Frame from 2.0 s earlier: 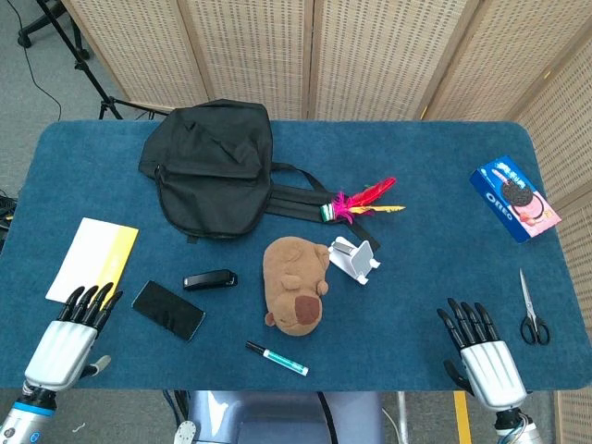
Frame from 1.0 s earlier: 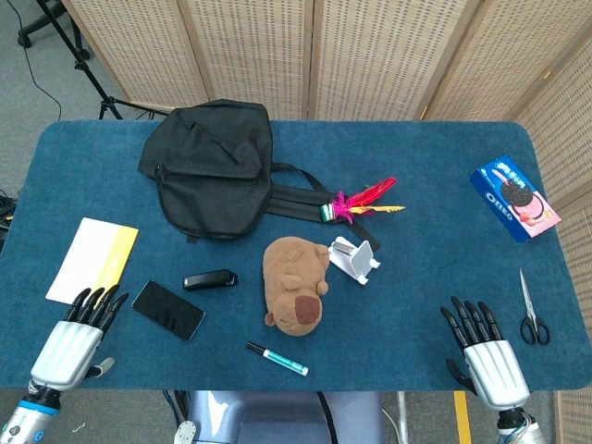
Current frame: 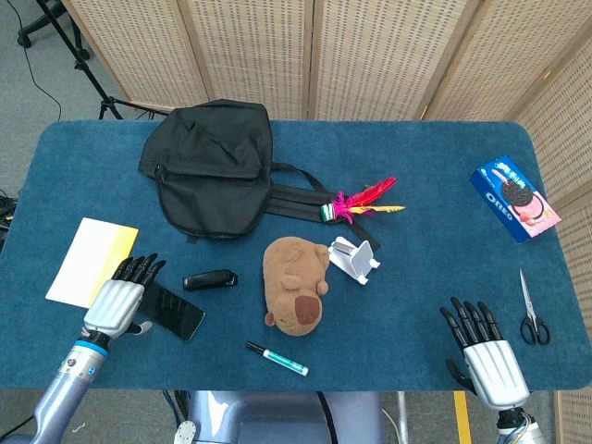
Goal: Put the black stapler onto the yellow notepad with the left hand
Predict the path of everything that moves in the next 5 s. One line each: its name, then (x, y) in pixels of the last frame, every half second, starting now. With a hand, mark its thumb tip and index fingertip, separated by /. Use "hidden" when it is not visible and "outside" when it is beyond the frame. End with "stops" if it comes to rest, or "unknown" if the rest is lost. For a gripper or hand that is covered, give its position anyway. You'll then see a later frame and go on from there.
black stapler: (210, 279) (210, 279) (210, 279) (210, 279) (210, 279) (209, 281) (214, 277) (204, 271) (167, 258) (121, 252) (85, 254)
left robot hand: (151, 324)/(165, 263) (172, 310)/(184, 262) (188, 306)/(200, 262) (197, 305)/(209, 263) (204, 296)/(215, 259) (207, 288)/(212, 265) (211, 284)/(216, 266) (200, 277)/(206, 260) (162, 265)/(170, 247) (117, 259)/(123, 241) (80, 262)/(86, 243)

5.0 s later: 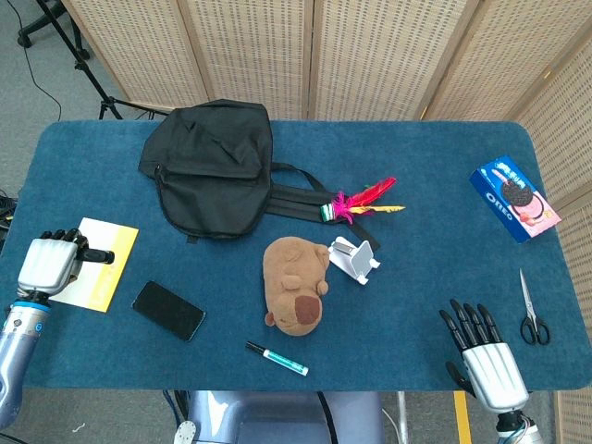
black stapler: (85, 254) (70, 265) (74, 271) (75, 274) stops
left robot hand: (80, 262)/(86, 243) (64, 272)/(71, 253) (70, 278)/(76, 257) (70, 281)/(77, 258) (69, 281)/(76, 254) (73, 282)/(79, 255) (73, 289)/(80, 243) (88, 282)/(91, 232) (112, 291)/(112, 237) (123, 338)/(124, 278) (124, 357)/(126, 290)

